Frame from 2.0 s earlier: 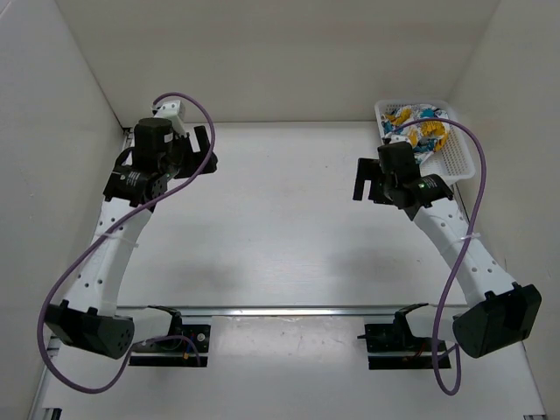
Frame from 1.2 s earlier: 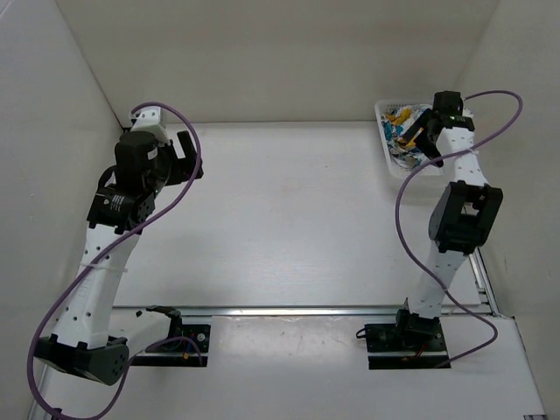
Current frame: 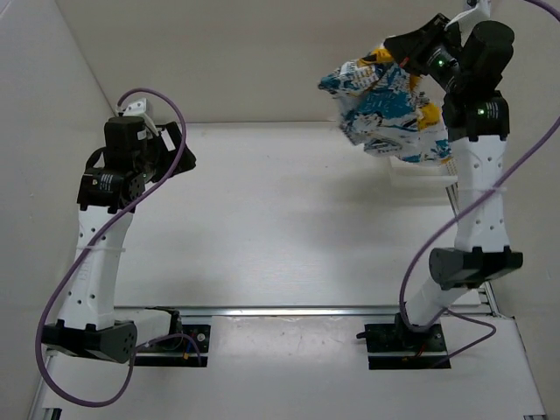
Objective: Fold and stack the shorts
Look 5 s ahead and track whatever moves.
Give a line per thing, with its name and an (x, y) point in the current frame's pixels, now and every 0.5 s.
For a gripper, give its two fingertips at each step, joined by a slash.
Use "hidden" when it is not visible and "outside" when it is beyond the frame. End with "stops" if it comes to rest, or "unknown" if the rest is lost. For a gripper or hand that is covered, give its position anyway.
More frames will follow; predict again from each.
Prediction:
printed shorts: (388, 107) (343, 162) (322, 214) (322, 214) (322, 213) (300, 177) (288, 157) (283, 186) (283, 186) (282, 178) (279, 160)
robot's left gripper: (162, 167)/(193, 156) (163, 178)/(193, 166) (220, 226)/(244, 216) (236, 225)/(257, 221) (251, 211)/(251, 211) (226, 121)/(226, 121) (195, 196)/(220, 187) (204, 230)/(210, 227) (217, 243)/(237, 228) (237, 228)/(237, 228) (213, 161)/(213, 161)
robot's right gripper: (388, 41)/(388, 41) (299, 176)/(317, 178) (319, 198)/(346, 202) (303, 251)/(329, 246) (318, 257)/(318, 257) (344, 139)/(344, 139) (355, 199)/(381, 200) (357, 233)/(364, 235) (350, 227)/(368, 241) (349, 218)/(359, 228) (345, 174)/(345, 174)

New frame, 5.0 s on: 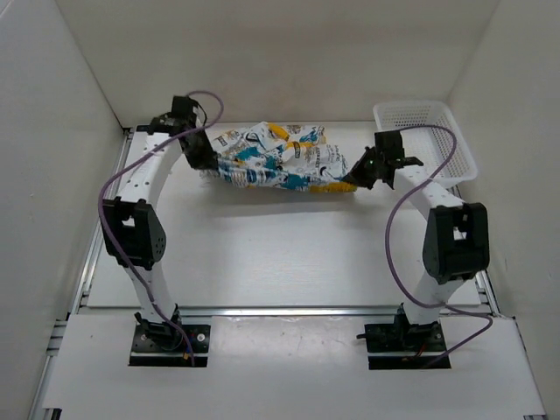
printed shorts: (279, 159) (274, 170) (276, 183) (276, 183) (276, 179) (280, 178) (283, 188) stops
robot's left gripper: (215, 168)/(215, 168) (180, 217)/(206, 205) (197, 232)/(210, 224) (215, 231)/(225, 223) (221, 214)/(221, 214) (197, 194)/(219, 184) (198, 241)/(219, 229) (208, 235)/(229, 222) (224, 225)/(224, 225) (222, 219)/(222, 219) (222, 218)/(222, 218)
robot's right gripper: (345, 179)/(345, 179) (341, 229)/(355, 236) (350, 212)/(359, 216) (347, 225)/(361, 237) (340, 224)/(340, 224) (350, 206)/(350, 206) (357, 247)/(368, 255) (356, 243)/(373, 257) (348, 237)/(361, 252) (345, 230)/(352, 239) (343, 227)/(352, 238)

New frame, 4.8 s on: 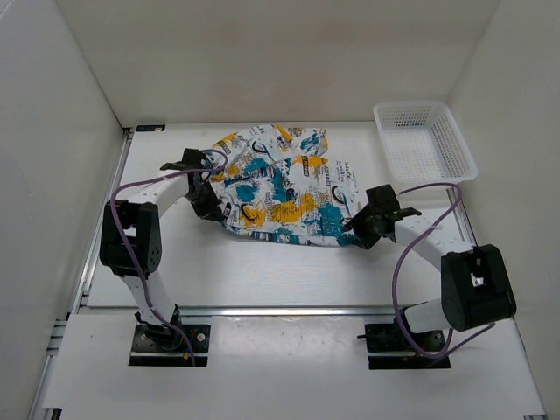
printed shorts: (283, 188) (283, 188) (276, 177) (274, 186) (277, 205) (277, 206) (265, 184) (288, 175) (327, 189) (315, 209) (280, 218)
robot's left gripper: (222, 220)/(222, 220) (221, 218)/(221, 218) (215, 215)/(215, 215) (209, 208)/(209, 208) (206, 224)/(206, 224) (205, 225)/(205, 225) (204, 199)/(204, 199) (210, 143)/(210, 143) (188, 148)/(188, 148) (222, 152)/(222, 152) (198, 171)/(198, 171)
robot's right gripper: (344, 231)/(353, 241) (341, 230)/(349, 239) (345, 223)/(345, 223) (352, 226)/(352, 226) (346, 245)/(359, 259) (323, 257)/(332, 270) (339, 213)/(339, 213) (411, 118)/(411, 118) (499, 97)/(499, 97) (384, 73)/(384, 73) (316, 128)/(316, 128)

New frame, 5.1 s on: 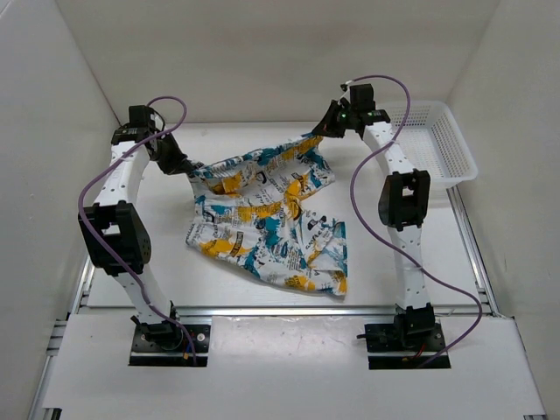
robot's left gripper: (194, 169)/(194, 169) (193, 172)/(193, 172) (194, 176)/(194, 176) (196, 175)/(196, 175) (196, 176)/(196, 176) (195, 177)/(195, 177) (195, 179)/(195, 179) stops
robot's right gripper: (313, 132)/(313, 132) (318, 125)/(318, 125) (322, 118)/(322, 118) (327, 151)/(345, 160) (318, 243)/(335, 245) (314, 242)/(328, 244) (327, 238)/(327, 238) (339, 204)/(344, 205) (340, 183)/(340, 183) (302, 156)/(317, 157) (317, 178)/(317, 178)

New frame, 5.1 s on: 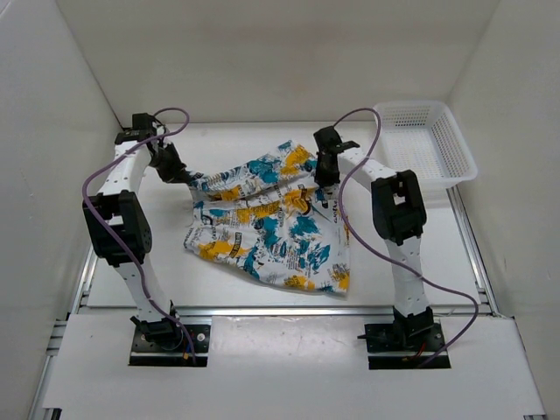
printed shorts: (274, 222) (275, 227) (275, 227) (275, 226) (275, 225) (274, 218) (268, 209) (261, 225) stops
robot's left gripper: (191, 181)/(191, 181) (194, 188)/(194, 188) (195, 188)/(196, 188) (197, 188)/(197, 188) (197, 188)/(197, 188) (190, 167)/(190, 167) (191, 168)/(191, 168) (184, 185)/(184, 185) (169, 208)/(190, 192) (184, 205)/(184, 205) (194, 210)/(194, 210)
robot's right gripper: (322, 186)/(322, 186) (318, 190)/(336, 192) (294, 155)/(315, 157) (297, 153)/(312, 156) (298, 160)/(298, 160) (311, 132)/(311, 132) (331, 149)/(331, 149) (314, 227)/(314, 227) (301, 274)/(324, 264) (298, 247)/(298, 247) (296, 264)/(296, 264)

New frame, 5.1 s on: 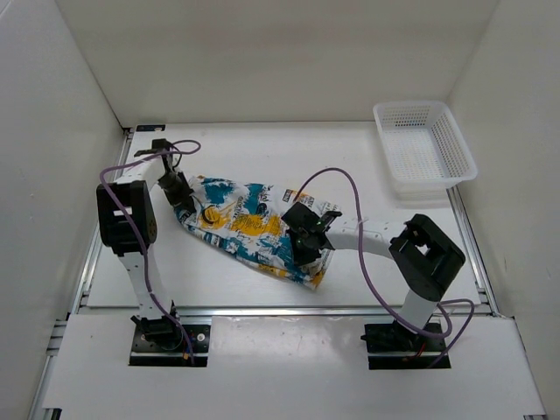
printed shorts: (257, 228) (262, 227) (262, 227) (262, 227) (262, 227) (263, 226) (272, 220) (243, 206) (247, 205) (260, 208) (258, 202)
robot's left gripper: (195, 211)/(195, 211) (192, 225)/(194, 223) (196, 202)/(196, 202) (188, 190)/(199, 185) (168, 234)/(190, 217) (182, 241)/(201, 223) (199, 221)/(201, 219) (177, 169)/(180, 168) (233, 188)/(236, 188) (262, 182)/(283, 181) (219, 168)/(233, 163)
robot's right gripper: (297, 264)/(297, 264) (317, 243)/(324, 243) (322, 218)/(330, 217) (329, 220)/(338, 219) (328, 218)/(337, 217) (327, 218)/(336, 217) (327, 217)/(337, 216) (330, 221)/(340, 220) (331, 223)/(340, 223) (337, 232)/(347, 232) (312, 224)/(324, 222)

